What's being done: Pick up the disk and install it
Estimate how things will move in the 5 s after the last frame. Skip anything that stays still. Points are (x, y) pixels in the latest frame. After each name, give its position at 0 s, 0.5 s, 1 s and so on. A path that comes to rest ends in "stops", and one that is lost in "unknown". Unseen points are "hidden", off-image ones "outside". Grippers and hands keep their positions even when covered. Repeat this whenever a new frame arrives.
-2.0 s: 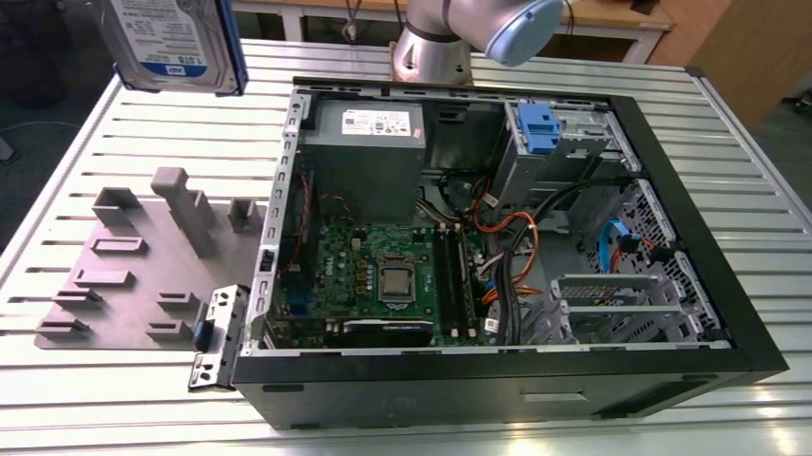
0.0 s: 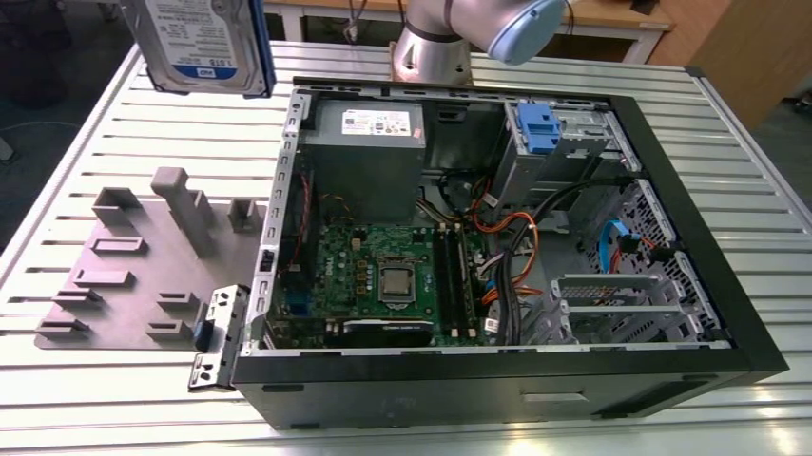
hard disk in blue caddy: (199, 35) (206, 36) (213, 36) (220, 36) (227, 37) (233, 37) (239, 37) (245, 37) (250, 37) (255, 37) (260, 37)

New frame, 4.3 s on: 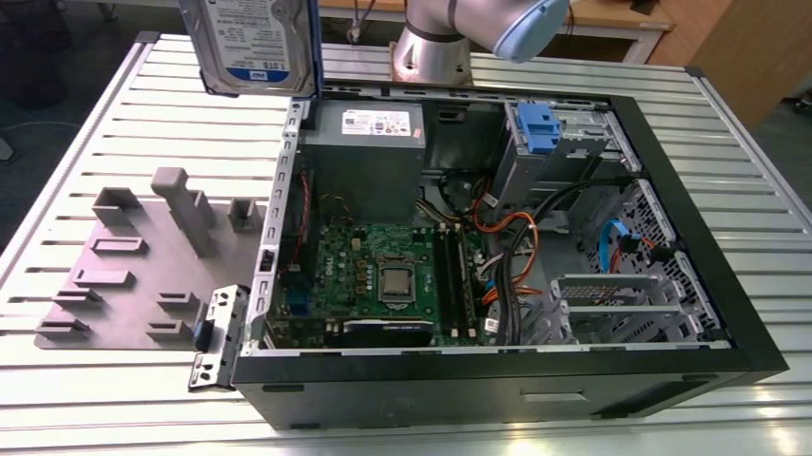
hard disk in blue caddy: (252, 37) (258, 37) (264, 38) (269, 38) (274, 38) (279, 38) (284, 38) (289, 38) (294, 38) (298, 38) (303, 38)

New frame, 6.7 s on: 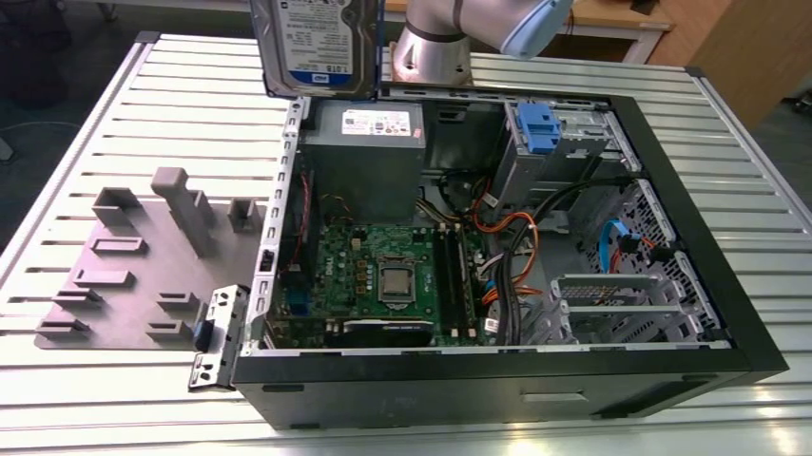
hard disk in blue caddy: (318, 39) (322, 39) (328, 39) (333, 39) (337, 39) (342, 40) (347, 40) (351, 41) (355, 41) (360, 41) (364, 41)

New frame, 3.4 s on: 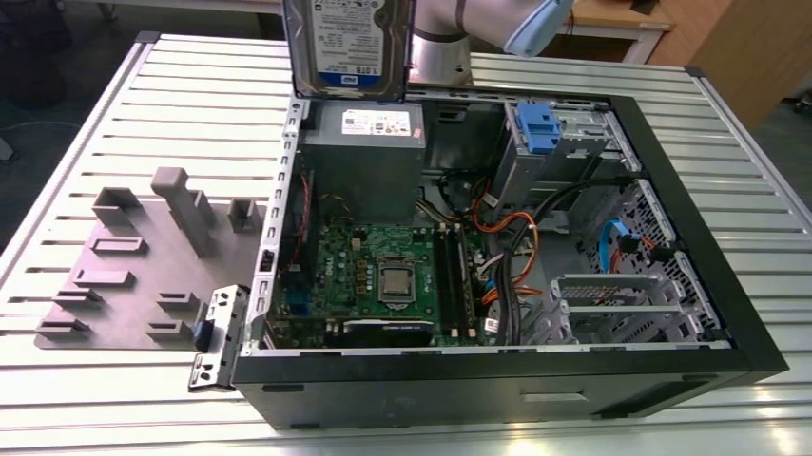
hard disk in blue caddy: (350, 41) (354, 41) (359, 41) (363, 41) (366, 41) (370, 41) (374, 41) (377, 41) (380, 41) stops

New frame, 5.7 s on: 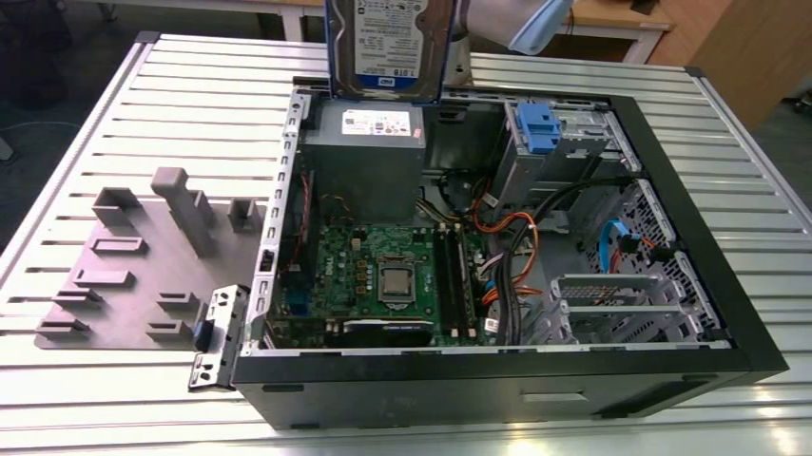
hard disk in blue caddy: (390, 42) (393, 42) (396, 42) (398, 42) (401, 42) (403, 42) (405, 42) (408, 42) stops

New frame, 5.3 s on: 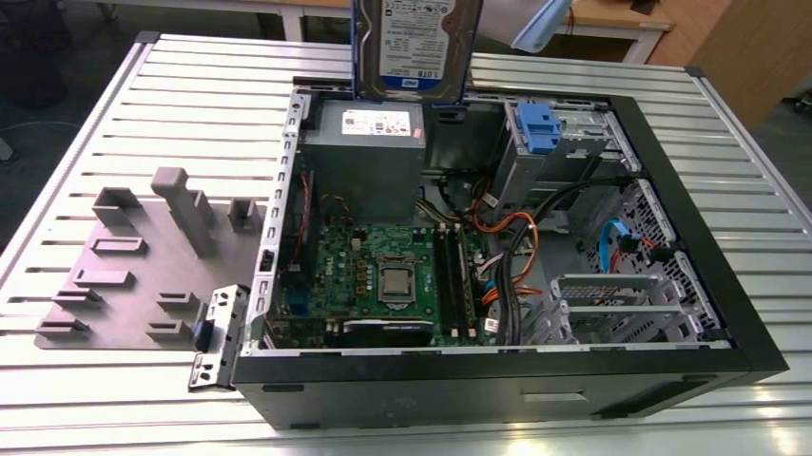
hard disk in blue caddy: (415, 43) (417, 43) (420, 43) (422, 43) (426, 43) (430, 43) (436, 43) (443, 44) (451, 44) (459, 44) (466, 44)

